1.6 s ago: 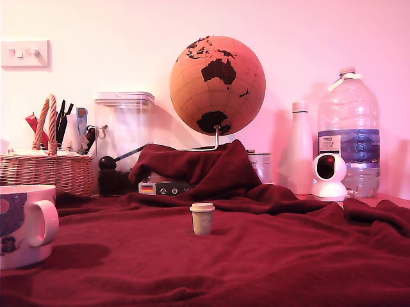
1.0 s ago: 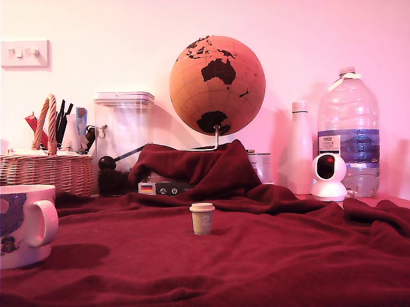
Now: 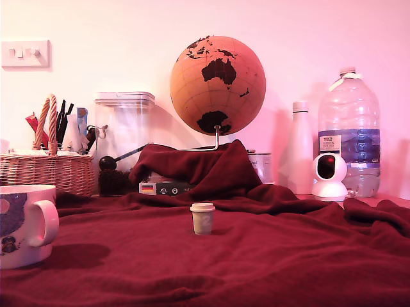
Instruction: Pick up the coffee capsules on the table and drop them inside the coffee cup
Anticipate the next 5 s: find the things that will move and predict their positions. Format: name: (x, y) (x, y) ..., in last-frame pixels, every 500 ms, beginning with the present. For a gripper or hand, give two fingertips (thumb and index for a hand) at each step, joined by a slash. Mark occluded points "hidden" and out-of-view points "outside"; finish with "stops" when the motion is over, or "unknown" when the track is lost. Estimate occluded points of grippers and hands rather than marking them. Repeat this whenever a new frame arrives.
gripper: outside (31, 70)/(32, 70) (81, 60)/(81, 60) (112, 95)/(112, 95) (135, 127)/(137, 125) (122, 153)/(159, 130) (121, 173)/(174, 149) (121, 203)/(175, 186) (148, 202)/(201, 187) (162, 209)/(211, 193) (176, 209)/(223, 194)

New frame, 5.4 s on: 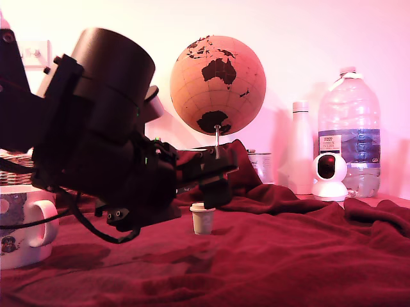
white coffee capsule: (202, 218) (202, 218) (202, 218) (202, 218) (202, 218) (202, 218) (202, 219) (214, 219) (226, 219) (236, 219) (236, 219)
gripper: (182, 214)/(228, 200) (186, 213)/(229, 199) (188, 222)/(230, 209) (188, 228)/(229, 216) (191, 229)/(231, 217) (193, 231)/(232, 219) (201, 232)/(222, 226) (209, 233)/(229, 227) (216, 220)/(237, 218) (216, 223)/(237, 224) (226, 208)/(247, 212)

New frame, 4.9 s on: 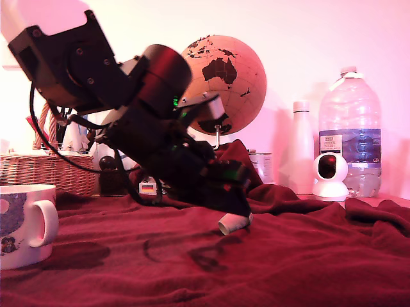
white coffee capsule: (236, 219) (236, 219) (236, 219) (236, 219) (236, 219) (233, 219) (231, 215) (226, 199) (207, 177) (184, 153) (165, 144)
gripper: (227, 211)/(248, 215) (218, 198)/(239, 200) (223, 221)/(244, 224) (223, 230)/(244, 234) (228, 221)/(250, 224) (231, 226)/(242, 228) (231, 227)/(242, 229) (224, 208)/(235, 209) (205, 177)/(218, 175) (178, 164)/(192, 161) (164, 162)/(180, 158)

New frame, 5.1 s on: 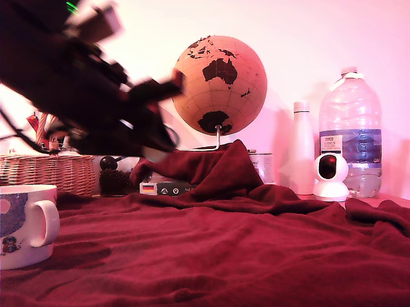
white coffee capsule: (161, 143) (134, 126) (108, 112) (87, 116) (52, 126) (22, 129) (3, 130) (1, 130) (7, 135) (13, 140) (20, 163)
gripper: (158, 155)/(174, 151) (127, 140)/(143, 134) (104, 123)/(120, 116) (84, 134)/(100, 128) (47, 139)/(63, 133) (15, 140)/(31, 134) outside/(5, 137) outside outside (7, 149)/(23, 144) (12, 171)/(29, 167)

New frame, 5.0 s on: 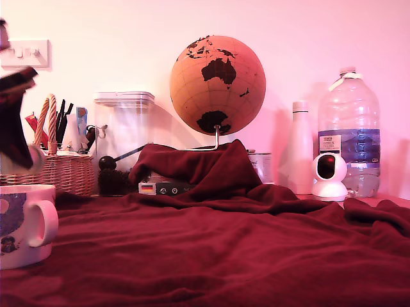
white coffee capsule: (20, 163) (17, 182) hidden hidden hidden hidden hidden hidden hidden hidden hidden
cream coffee capsule: hidden hidden hidden hidden hidden hidden (187, 242) (146, 228) stops
human hand: outside outside outside outside outside outside (199, 230)/(176, 204) (135, 179)/(160, 194) outside outside outside
gripper: (12, 171)/(29, 167) (4, 190)/(21, 187) (2, 190)/(19, 187) outside/(31, 185) outside/(31, 174) (19, 132)/(25, 130) (9, 116)/(10, 116) (19, 146)/(19, 146) (43, 114)/(43, 114) (37, 87)/(38, 87) (44, 84)/(45, 82)

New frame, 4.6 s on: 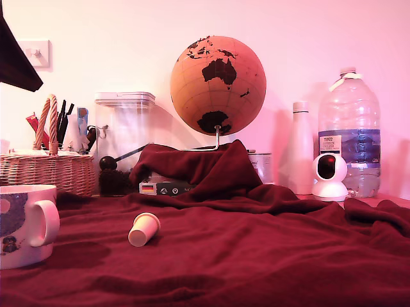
cream coffee capsule: (144, 230) (144, 230) (144, 230) (144, 230) (144, 230) (144, 230) (144, 230) (144, 230) (144, 230) (139, 230) (131, 230)
gripper: (38, 87)/(38, 87) (45, 84)/(51, 79) (44, 75)/(76, 50) (60, 80)/(98, 58) (95, 101)/(139, 84) (131, 135)/(174, 121) (143, 164)/(185, 151) (135, 183)/(174, 169) (133, 192)/(170, 177) (144, 224)/(183, 213) (156, 217)/(193, 206)

